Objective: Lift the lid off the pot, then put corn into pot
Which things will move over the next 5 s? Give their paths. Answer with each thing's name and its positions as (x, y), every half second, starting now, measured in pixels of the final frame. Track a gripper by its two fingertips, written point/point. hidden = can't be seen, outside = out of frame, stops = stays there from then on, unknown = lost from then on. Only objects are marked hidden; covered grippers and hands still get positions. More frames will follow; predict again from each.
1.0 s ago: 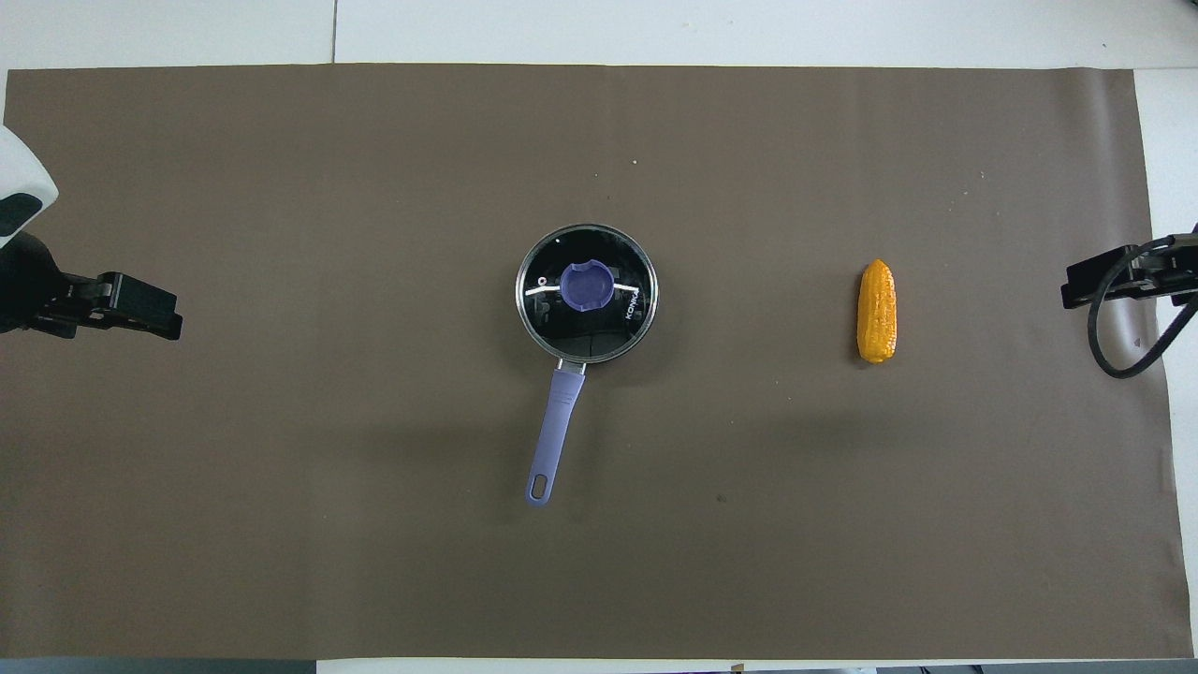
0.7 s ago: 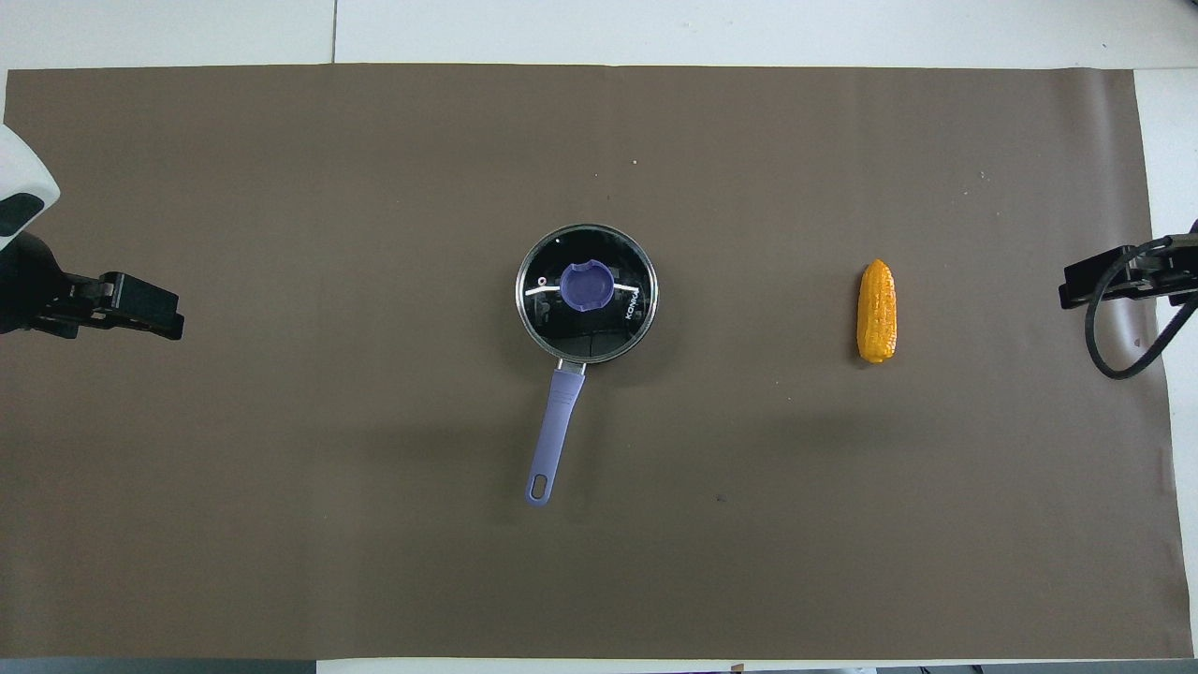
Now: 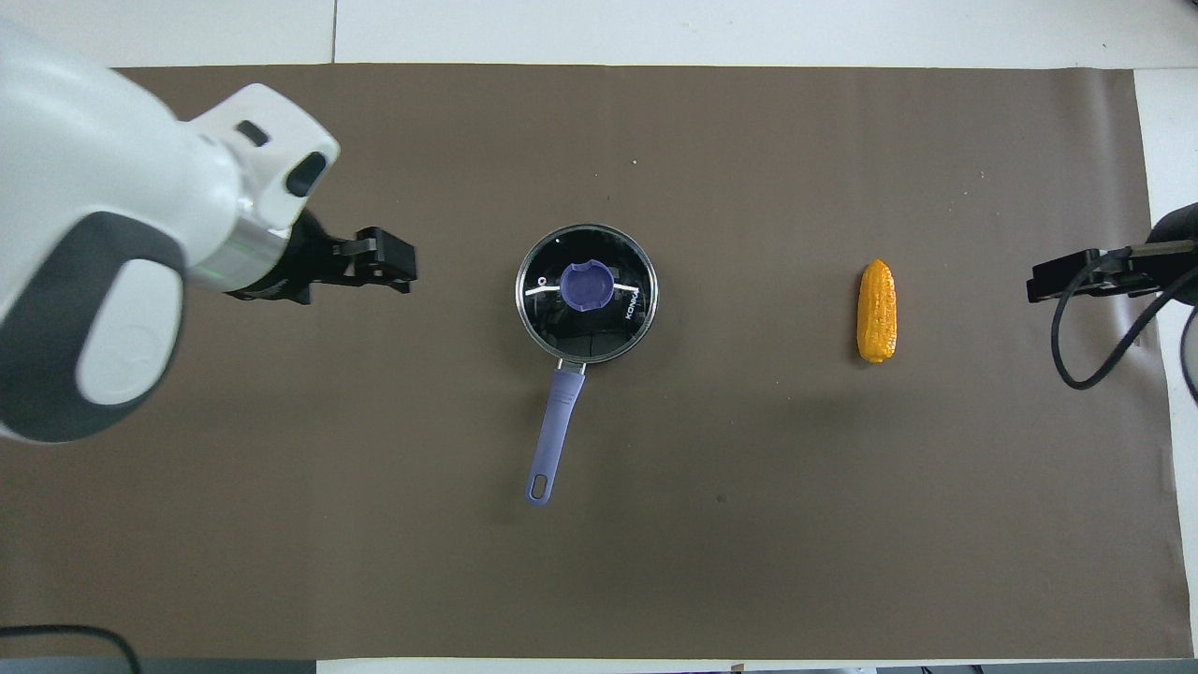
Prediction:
glass lid with purple knob: (588, 294) (588, 294) (588, 294) (588, 294) (588, 294) (588, 294) (588, 294) (514, 271) (274, 263) (184, 295) (213, 318)
yellow corn cob: (876, 311) (876, 311) (876, 311) (869, 312) (872, 311) (869, 311) (867, 311) (862, 302) (733, 297) hidden hidden
robot's left gripper: (396, 278)/(304, 290) (612, 267)/(534, 278) (606, 260)/(531, 267) (608, 260)/(534, 267) (620, 263)/(546, 268) (623, 272)/(552, 276) (612, 273)/(561, 276) (583, 262)/(529, 269) (208, 216)/(146, 222) (183, 282)/(135, 282) (222, 307)/(177, 307)
robot's right gripper: (1131, 285)/(1037, 290) (957, 299)/(884, 306) (914, 315)/(849, 321) (889, 321)/(858, 324) (892, 321)/(864, 323) (888, 321)/(860, 324) (886, 321)/(858, 324) (884, 317)/(856, 321) (793, 268)/(759, 269) (586, 313)/(555, 312) (605, 305)/(577, 304)

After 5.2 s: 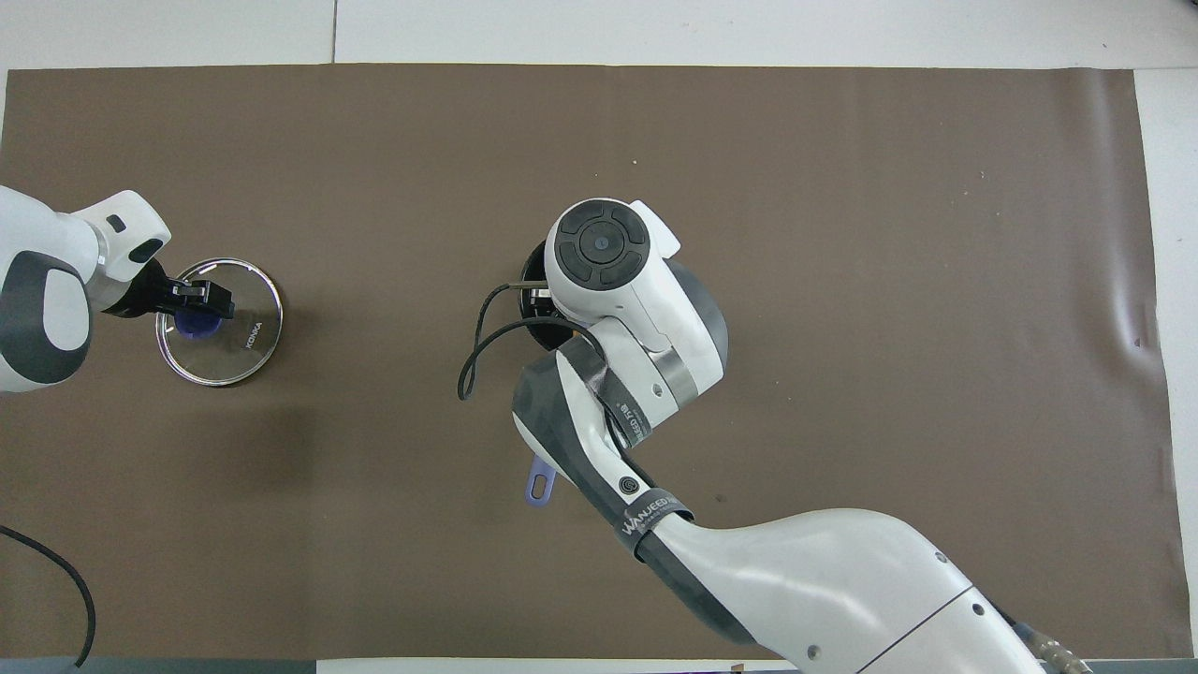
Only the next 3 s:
robot's left gripper: (222, 307)/(177, 306) (220, 289)/(152, 285) (149, 270)/(56, 269) (153, 334)/(59, 332) (181, 321)/(84, 320) stops
robot's right gripper: (613, 306)/(574, 304) (743, 243)/(660, 240) (1078, 230)/(980, 232) (1089, 281)/(993, 283) (1109, 298)/(1010, 300) (1150, 310)/(1050, 306) (1164, 306)/(1064, 301)

